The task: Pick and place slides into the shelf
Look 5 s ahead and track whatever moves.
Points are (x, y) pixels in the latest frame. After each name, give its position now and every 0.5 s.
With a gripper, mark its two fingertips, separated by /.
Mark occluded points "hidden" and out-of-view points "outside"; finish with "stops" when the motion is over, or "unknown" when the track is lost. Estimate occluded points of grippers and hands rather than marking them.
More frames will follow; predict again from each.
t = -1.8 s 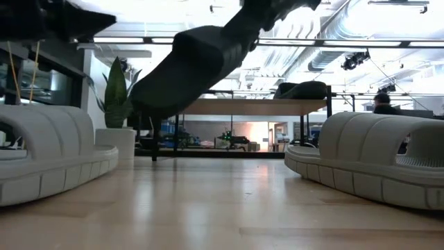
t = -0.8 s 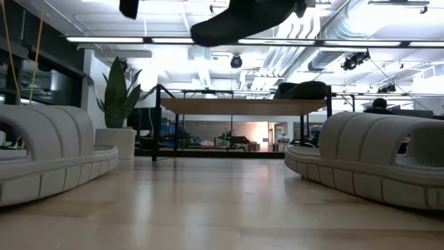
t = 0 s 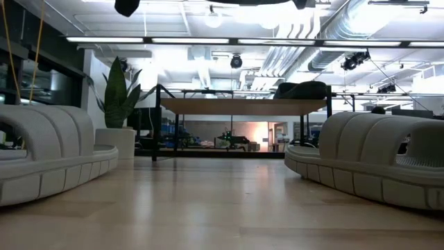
robot's right gripper: outside outside outside outside outside outside outside outside outside outside outside/(282, 3)

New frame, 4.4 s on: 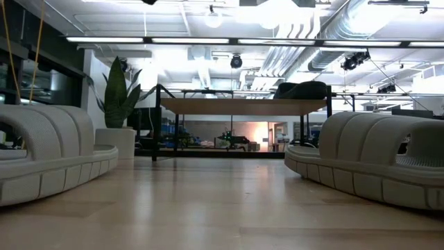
black slide sandal: hidden hidden hidden (232, 30) (246, 35) (256, 26) (259, 31) (254, 37) (255, 46) (251, 64) (252, 71)
robot's left gripper: outside outside outside (227, 10)/(229, 14) (249, 16)/(250, 20) outside/(256, 3) (258, 5)/(260, 8) (254, 16)/(256, 19) (255, 23)/(257, 26) (246, 46)/(248, 50) (253, 55)/(255, 58)
robot's right gripper: outside outside (297, 18)/(302, 20) (312, 9)/(317, 11) (314, 8)/(318, 10) (314, 7)/(318, 10) (314, 7)/(318, 10) (314, 7)/(318, 10) (314, 7)/(317, 10) (316, 9)/(319, 12) (317, 10)/(320, 13)

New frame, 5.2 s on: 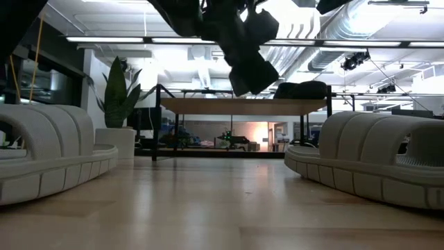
black slide sandal: (253, 74) (255, 84) (257, 85) (259, 87) (261, 87) stops
robot's left gripper: (252, 57)/(254, 60) (254, 67)/(256, 70) (261, 71)/(262, 74) (262, 74)/(263, 78) (264, 74)/(266, 78) (267, 74)/(269, 77) (267, 69)/(273, 78) (271, 62)/(279, 74) (284, 44)/(295, 56) (271, 42)/(279, 56) (264, 30)/(271, 44)
robot's right gripper: (317, 10)/(320, 13) (314, 13)/(317, 16) (316, 16)/(319, 19) (318, 18)/(321, 21) (318, 17)/(320, 20) (318, 17)/(320, 20) (318, 17)/(320, 21) (318, 18)/(320, 21) (316, 20)/(319, 23) (315, 21)/(319, 24) (321, 25)/(324, 28)

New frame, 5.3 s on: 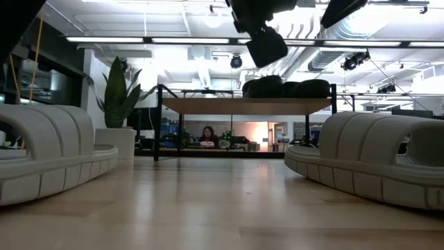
robot's left gripper: (258, 25)/(264, 38) outside/(247, 9) outside outside outside outside outside outside outside outside (204, 26)/(200, 17)
robot's right gripper: (321, 25)/(324, 28) (320, 26)/(324, 28) (297, 28)/(302, 31) (278, 61)/(283, 63) (273, 74)/(273, 75) (271, 76)/(271, 76) (268, 93)/(268, 93) (264, 88)/(264, 88) (268, 64)/(268, 64) (275, 53)/(275, 53) (294, 44)/(294, 44)

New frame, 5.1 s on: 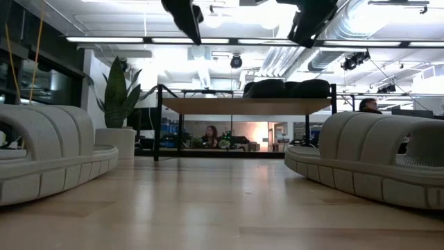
white slide sandal: (378, 160) (378, 160) (378, 160) (378, 160) (378, 160) (378, 160) (380, 160) (384, 160) (378, 137) (371, 113) (324, 81)
robot's left gripper: (201, 34)/(197, 26) (199, 31)/(192, 30) outside/(181, 4) outside outside outside outside outside outside outside outside
robot's right gripper: (296, 41)/(296, 41) (317, 27)/(317, 28) (331, 34)/(326, 42) (330, 40)/(324, 49) (348, 59)/(339, 71) (356, 68)/(347, 80) (402, 122)/(392, 134) (417, 115)/(408, 126) (414, 124)/(413, 124) (377, 80)/(377, 80) (335, 45)/(335, 45)

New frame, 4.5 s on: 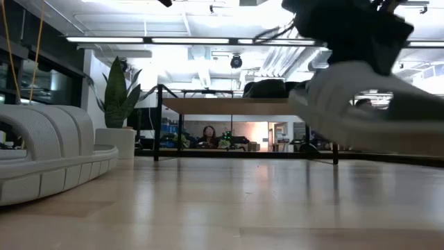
white slide sandal: (371, 113) (324, 81) (288, 39) (274, 7) (280, 2) (283, 1) (286, 2) (292, 1) (292, 1) (288, 1) (278, 3)
robot's right gripper: (377, 80)/(377, 80) (335, 45)/(335, 45) (284, 10)/(284, 10) outside outside outside outside outside outside outside outside

